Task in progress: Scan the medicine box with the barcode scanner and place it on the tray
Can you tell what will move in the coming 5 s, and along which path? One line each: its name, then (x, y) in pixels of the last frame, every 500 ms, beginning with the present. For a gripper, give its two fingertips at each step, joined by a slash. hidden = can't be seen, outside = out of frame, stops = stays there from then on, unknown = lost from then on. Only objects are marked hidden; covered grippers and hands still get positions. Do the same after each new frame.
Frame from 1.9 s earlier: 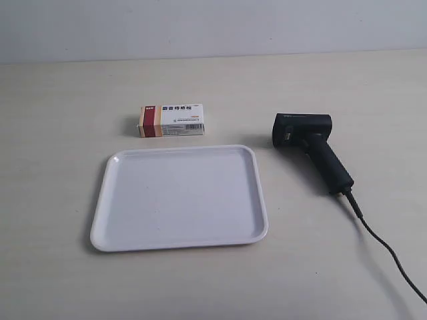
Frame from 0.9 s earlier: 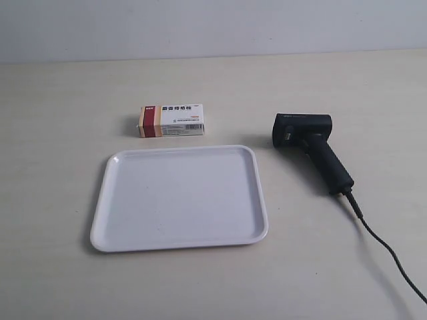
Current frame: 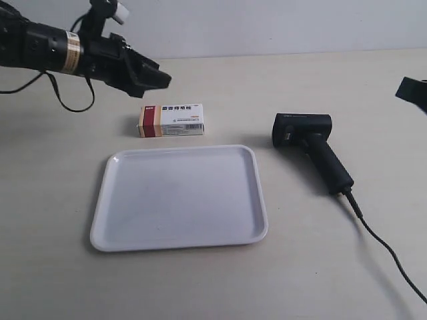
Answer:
white and red medicine box: (171, 121) (171, 121) (190, 65) (179, 101) (168, 136) (162, 152) (163, 159) (164, 165) (164, 161) (169, 173) (172, 180)
black corded barcode scanner: (314, 149) (314, 149) (314, 149) (318, 147) (322, 145) (342, 139) (337, 155) (347, 151) (360, 145) (332, 163) (316, 174)
robot's left gripper: (158, 70)/(171, 83) (168, 103)/(183, 134) (190, 58)/(193, 88) (176, 127)/(174, 163) (173, 131)/(172, 167) (164, 136)/(164, 171) (166, 149)/(165, 184) (165, 149)/(164, 182) (165, 150)/(165, 182) (167, 175)/(170, 204) (160, 163)/(176, 206)
robot's right gripper: (421, 89)/(421, 89) (409, 94)/(409, 94) (318, 116)/(359, 115) (283, 142)/(337, 131) (301, 146)/(332, 137) (327, 139)/(362, 122) (315, 149)/(348, 129) (323, 158)/(355, 136) (338, 147)/(374, 124) (301, 172)/(334, 158) (293, 173)/(325, 163)

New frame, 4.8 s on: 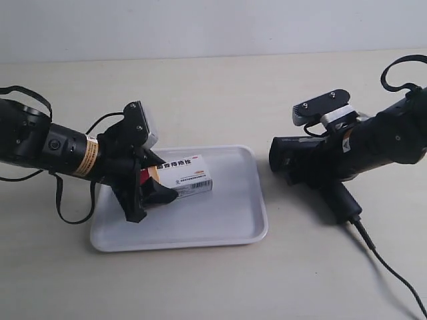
robot's left gripper: (165, 171)/(174, 198) (152, 136)/(178, 176) (133, 60)/(138, 64) (58, 179)/(59, 180) (22, 182)/(24, 183) outside outside outside stops
robot's right gripper: (295, 175)/(326, 163) (289, 165)/(341, 152) (415, 34)/(420, 34) outside outside outside outside outside outside outside outside

